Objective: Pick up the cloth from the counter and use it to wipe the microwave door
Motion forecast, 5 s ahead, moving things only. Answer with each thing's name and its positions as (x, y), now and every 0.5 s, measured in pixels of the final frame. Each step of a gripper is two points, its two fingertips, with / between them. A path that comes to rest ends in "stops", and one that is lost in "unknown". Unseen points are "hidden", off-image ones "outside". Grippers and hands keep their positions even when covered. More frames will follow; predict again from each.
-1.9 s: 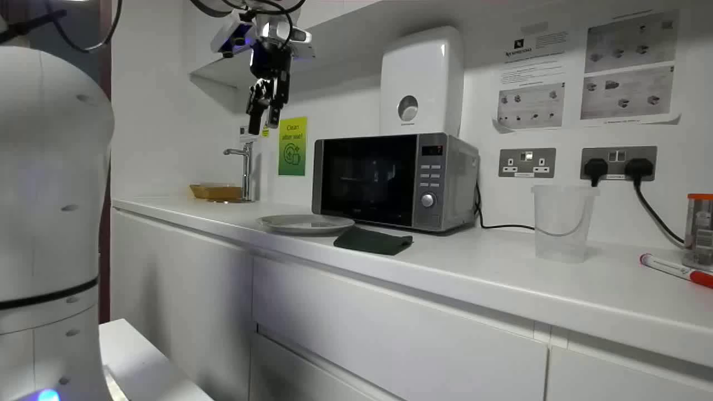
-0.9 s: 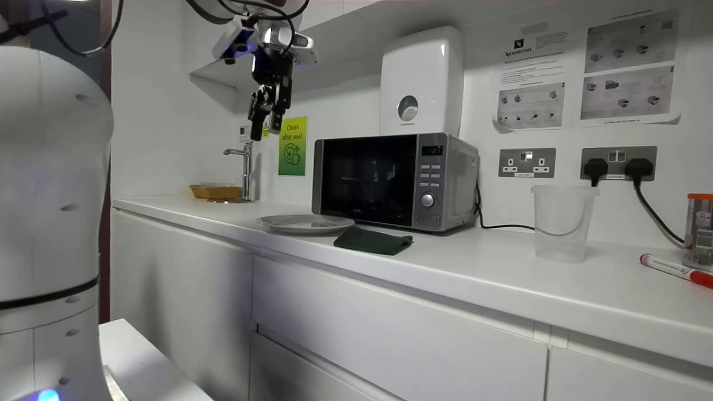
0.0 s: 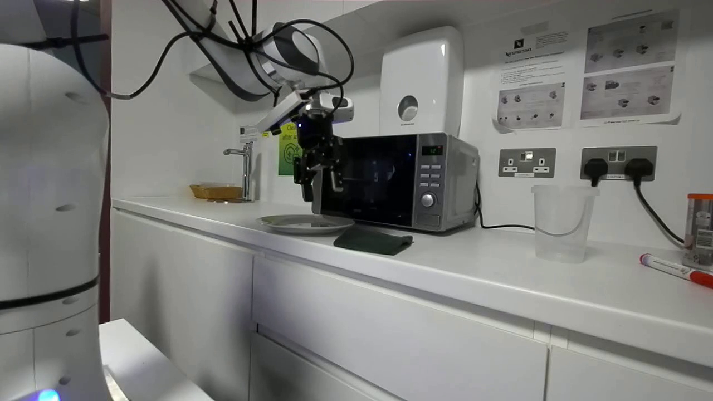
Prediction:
dark green cloth: (373, 241) (373, 241) (373, 241) (373, 241) (373, 241) (376, 241) (381, 241) (385, 242) (385, 240) (384, 237) (379, 223)
gripper: (337, 190)/(310, 201) (358, 202)/(327, 215) (368, 209)/(336, 224) (370, 216)/(338, 230) (379, 216)/(346, 233) (387, 213)/(355, 234) (390, 216)/(358, 238) (385, 229)/(365, 242) (379, 238)/(378, 239) (369, 237)/(368, 238) (368, 214)/(367, 214)

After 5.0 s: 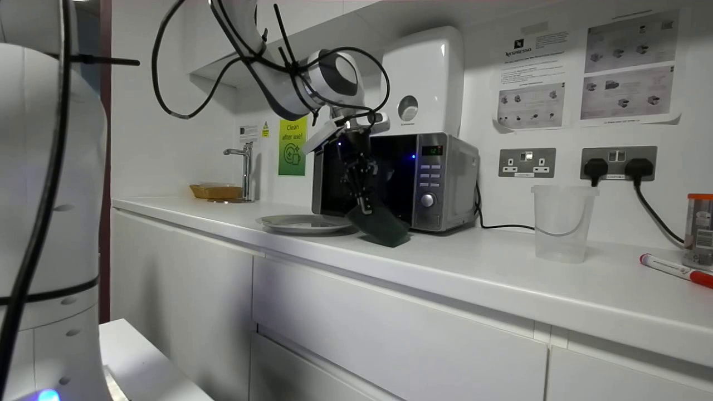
dark green cloth: (379, 223) (363, 206) (375, 197) (389, 189) (399, 177) (396, 164) (388, 152) (367, 140) (340, 142) (323, 152) (331, 156)
gripper: (368, 214)/(367, 214) (357, 197)/(357, 197) (348, 182)/(348, 182) (374, 175)/(374, 175) (387, 170)/(387, 170) (385, 159)/(386, 158) (379, 150)/(379, 149) (356, 137)/(356, 136) (329, 138)/(329, 137) (308, 153)/(308, 152) (318, 158)/(318, 158)

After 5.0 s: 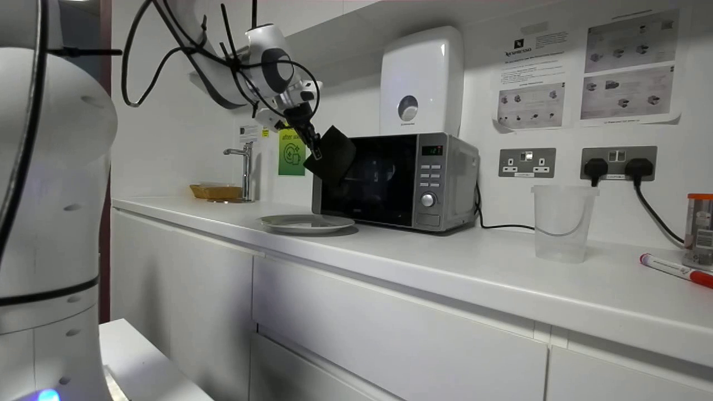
dark green cloth: (331, 156) (339, 148) (335, 142) (322, 145) (322, 144) (341, 149) (360, 154) (382, 157) (412, 153) (410, 152) (378, 152)
gripper: (318, 158)/(318, 158) (327, 152)/(326, 152) (321, 145)/(321, 144) (307, 148)/(307, 148) (309, 148)/(308, 147) (329, 152)/(329, 152) (345, 161)/(344, 161) (371, 165)/(370, 165) (397, 161)/(397, 161) (396, 160)/(395, 159) (368, 159)/(368, 159)

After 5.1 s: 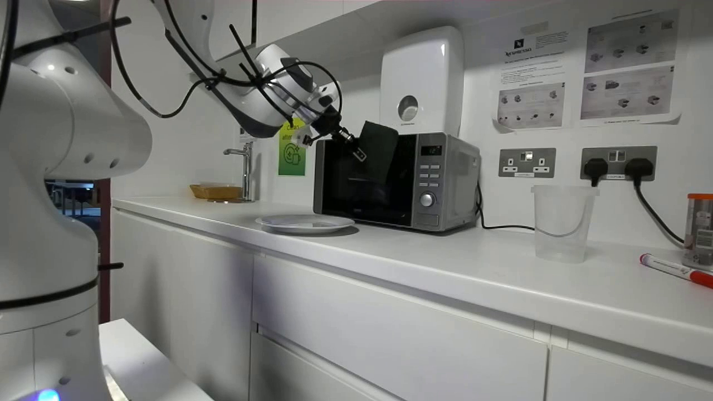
dark green cloth: (373, 153) (345, 141) (343, 128) (343, 130) (341, 147) (338, 171) (341, 181) (349, 176) (364, 172) (383, 168) (403, 164)
gripper: (362, 158)/(362, 158) (335, 146)/(334, 146) (332, 135)/(332, 134) (333, 137)/(332, 136) (329, 146)/(328, 145) (322, 178)/(322, 177) (328, 184)/(328, 183) (337, 176)/(337, 176) (351, 171)/(350, 171) (368, 168)/(368, 168) (387, 166)/(387, 165)

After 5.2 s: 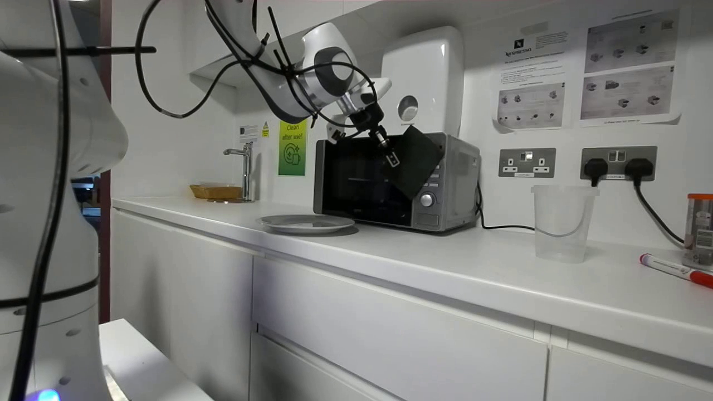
dark green cloth: (411, 163) (393, 160) (376, 155) (358, 142) (336, 140) (324, 149) (333, 171) (352, 186) (363, 206) (361, 222) (358, 230)
gripper: (395, 164)/(395, 164) (389, 164)/(389, 164) (363, 155)/(363, 154) (351, 139)/(351, 138) (325, 138)/(325, 138) (310, 143)/(310, 143) (317, 168)/(317, 168) (341, 176)/(340, 176) (352, 193)/(351, 194) (351, 207)/(350, 208) (351, 208)/(345, 212)

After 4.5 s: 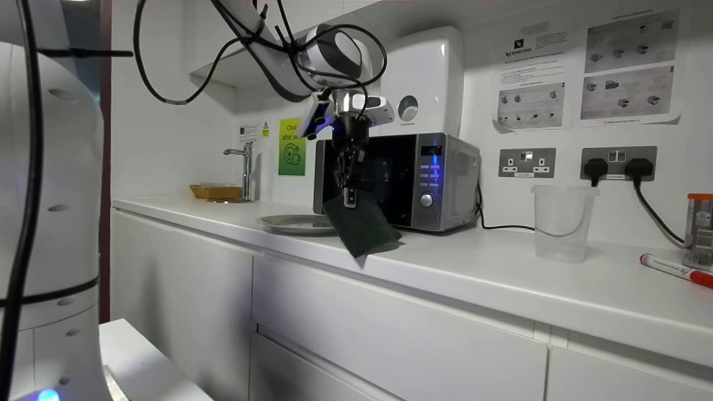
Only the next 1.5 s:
dark green cloth: (361, 223) (358, 230) (337, 280) (315, 334)

